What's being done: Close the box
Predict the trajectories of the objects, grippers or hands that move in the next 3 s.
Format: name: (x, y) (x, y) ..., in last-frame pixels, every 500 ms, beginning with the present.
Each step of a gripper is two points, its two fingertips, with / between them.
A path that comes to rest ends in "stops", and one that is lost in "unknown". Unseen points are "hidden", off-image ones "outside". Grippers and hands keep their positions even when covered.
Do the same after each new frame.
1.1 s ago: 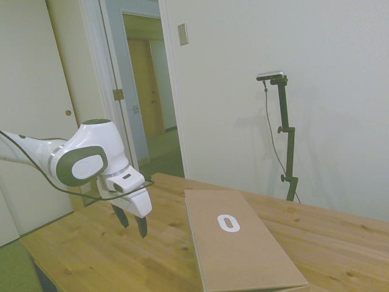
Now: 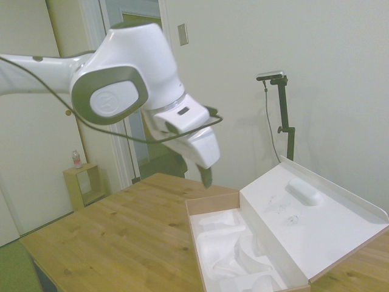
robot gripper: (185, 173)/(207, 187) (251, 144)/(280, 161) (311, 141)/(346, 159) (353, 161)/(388, 181) (347, 180)/(382, 202) (322, 174)/(353, 196) (299, 156)/(326, 176)

